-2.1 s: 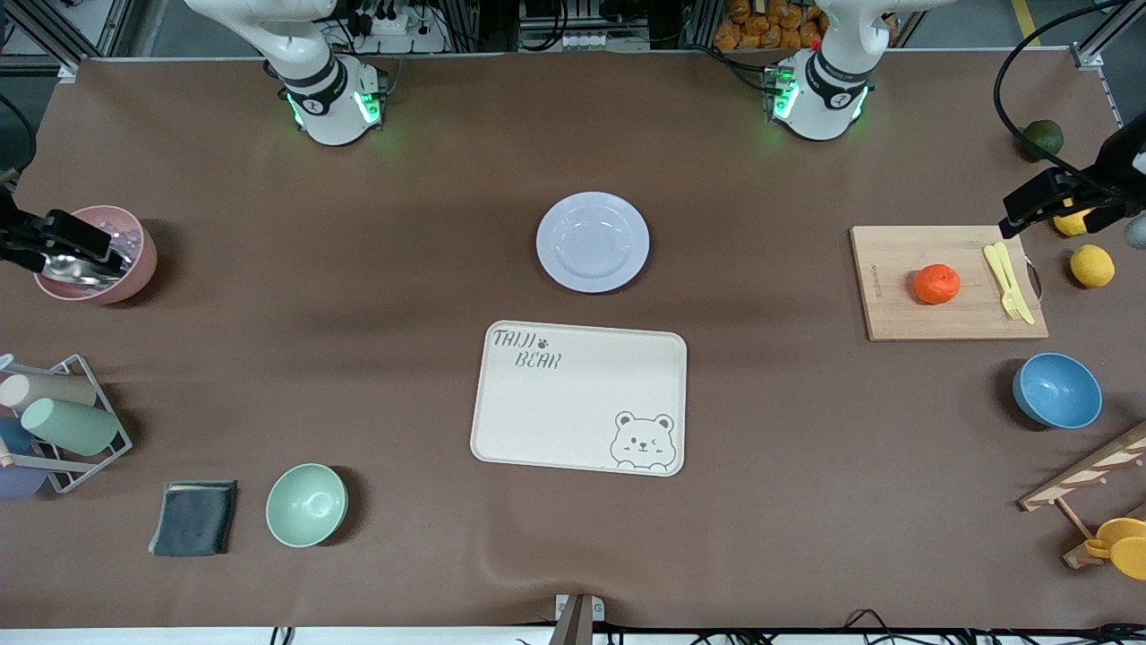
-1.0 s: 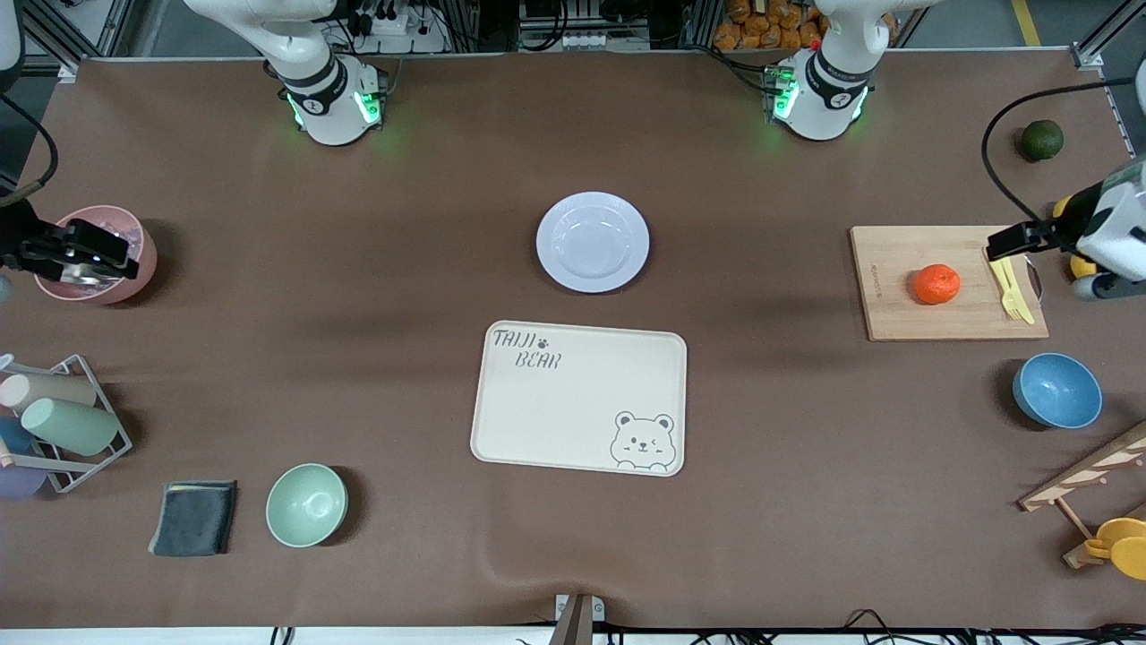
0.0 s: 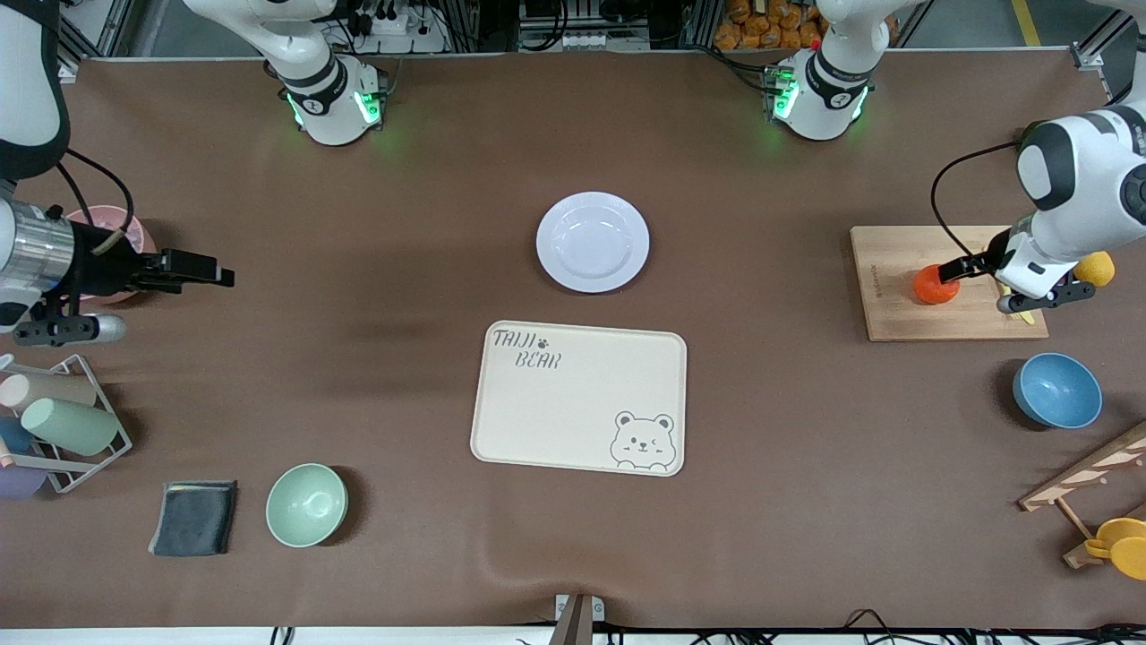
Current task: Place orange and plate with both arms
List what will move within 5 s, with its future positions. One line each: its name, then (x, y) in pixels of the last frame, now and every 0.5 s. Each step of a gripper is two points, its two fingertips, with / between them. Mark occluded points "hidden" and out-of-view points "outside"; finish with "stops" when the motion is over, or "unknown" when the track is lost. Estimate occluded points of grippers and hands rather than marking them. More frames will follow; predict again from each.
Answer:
orange: (937, 283) (937, 283) (937, 283) (937, 283) (934, 293) (884, 304) (817, 301) hidden hidden hidden hidden
robot's left gripper: (945, 279)/(993, 269) (931, 284)/(977, 275) (926, 286)/(970, 276) (921, 288)/(956, 280) (925, 298)/(960, 294) (881, 305)/(921, 307) (736, 286)/(778, 291) (628, 240)/(666, 238) (584, 228)/(618, 221) (582, 242)/(614, 232) (576, 261)/(616, 246)
robot's right gripper: (181, 286)/(230, 280) (224, 285)/(264, 279) (254, 277)/(285, 274) (287, 277)/(307, 271) (320, 279)/(327, 272) (343, 281)/(344, 272) (375, 285)/(378, 273) (411, 285)/(416, 272) (432, 287)/(439, 274) (447, 286)/(457, 272) (465, 289)/(472, 274)

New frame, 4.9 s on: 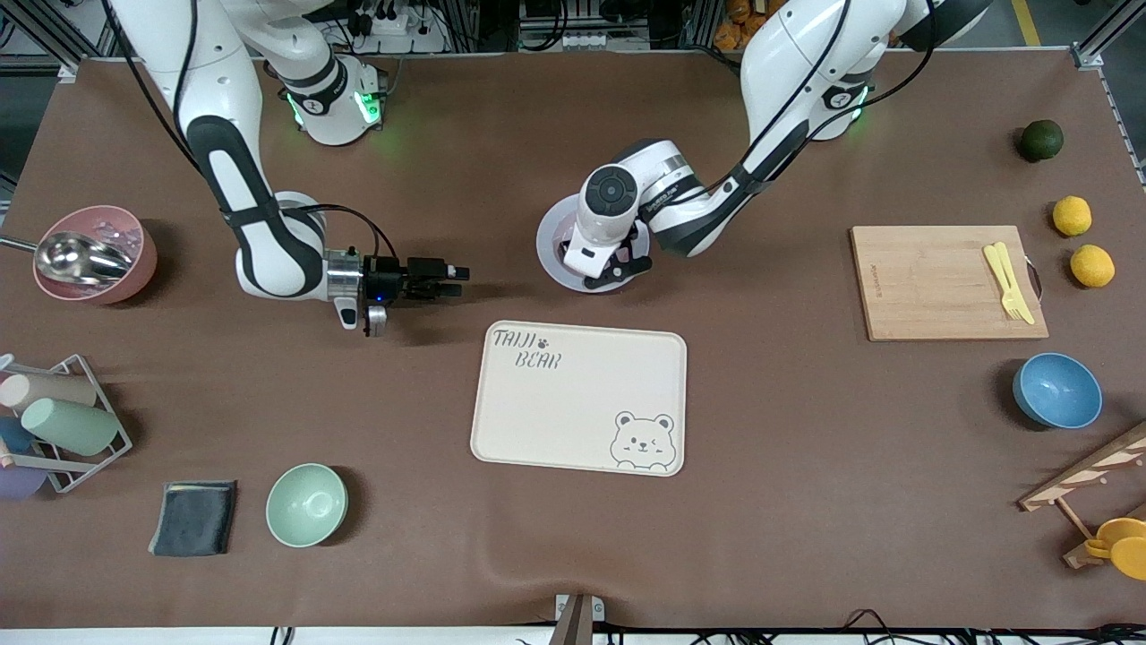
orange: hidden (593, 245) (593, 245) (593, 245) (593, 245) (593, 245) (593, 245) (603, 249) (616, 257) (626, 272) (612, 321)
white plate: (593, 242) (593, 242) (593, 242) (593, 242) (593, 242) (593, 242) (593, 242) (598, 240) (605, 247) (610, 261) (597, 306)
robot's left gripper: (575, 257)/(614, 243) (605, 291)/(649, 271) (724, 326)/(773, 297) (820, 336)/(876, 306) (886, 300)/(952, 278) (952, 287)/(1023, 273) (964, 275)/(1038, 263) (972, 270)/(1048, 260) stops
robot's right gripper: (461, 289)/(469, 274) (486, 288)/(497, 274) (510, 282)/(522, 271) (523, 278)/(534, 269) (534, 274)/(544, 265) (538, 272)/(548, 264) (544, 270)/(553, 263) (554, 264)/(556, 262) (559, 270)/(559, 270) (566, 273)/(566, 272) (545, 307)/(545, 306)

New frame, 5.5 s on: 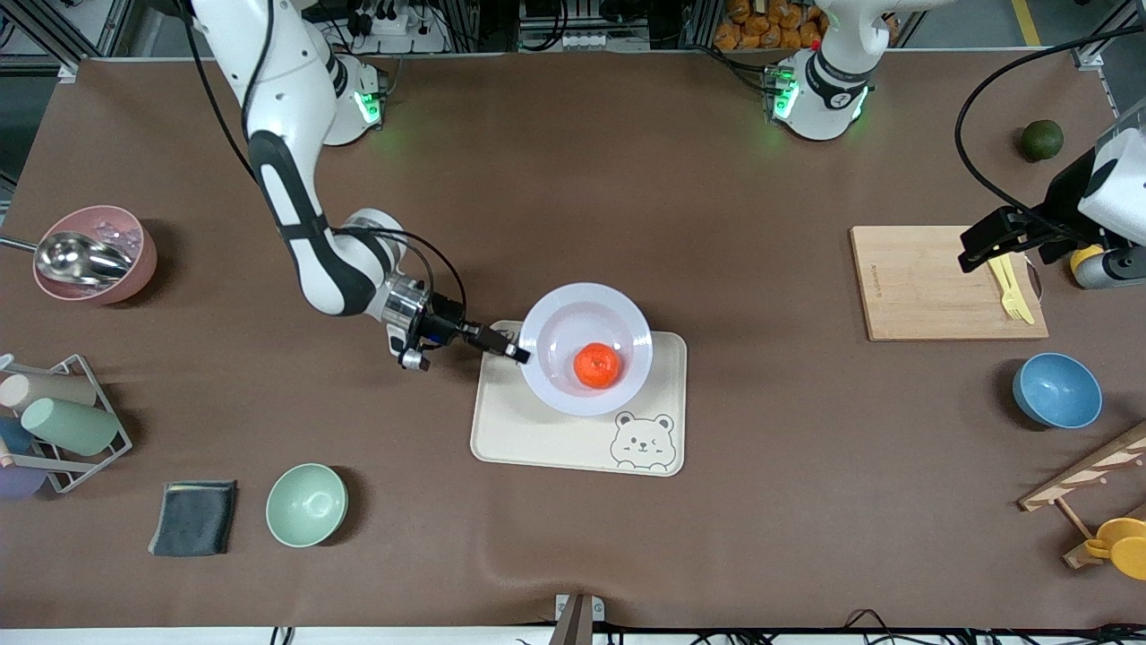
white plate: (584, 348) (591, 367) stops
robot's left gripper: (965, 266)/(1039, 258) (964, 267)/(1038, 258) (964, 267)/(1038, 258) (964, 268)/(1037, 259) (966, 268)/(1039, 259) (971, 269)/(1043, 259) (966, 270)/(1037, 261) (955, 257)/(1024, 248) (962, 237)/(1033, 228) (987, 226)/(1059, 215) (990, 228)/(1062, 217)
robot's right gripper: (529, 359)/(530, 359) (538, 377)/(538, 377) (539, 381)/(539, 381) (535, 386)/(538, 385) (533, 386)/(538, 385) (520, 383)/(529, 386) (471, 379)/(493, 381) (370, 380)/(392, 381) (300, 376)/(329, 374) (237, 365)/(270, 361) (181, 334)/(226, 325)

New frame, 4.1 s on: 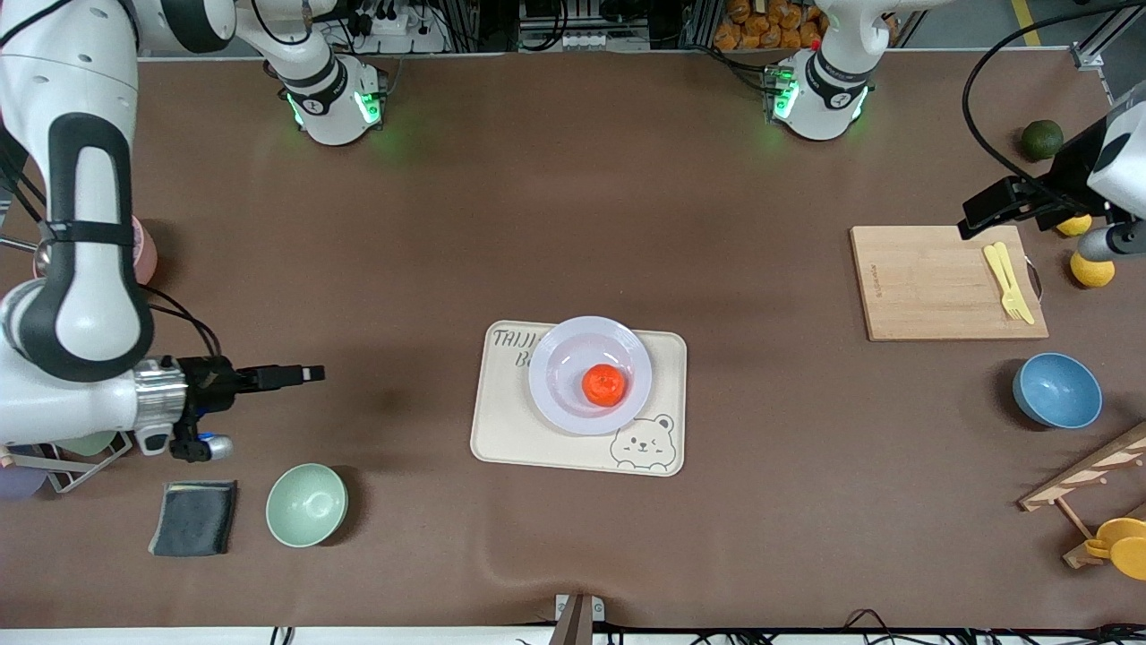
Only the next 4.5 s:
robot's left gripper: (965, 233)/(1036, 224) (987, 226)/(1059, 215) (990, 228)/(1062, 217) (988, 228)/(1061, 217) (990, 232)/(1065, 222) stops
robot's right gripper: (292, 375)/(321, 372) (234, 362)/(268, 358) (172, 324)/(220, 314) (151, 267)/(215, 251) (167, 275)/(230, 259) (158, 270)/(221, 256) (130, 263)/(191, 257) (104, 253)/(168, 248) (75, 256)/(143, 254) (55, 256)/(128, 256)

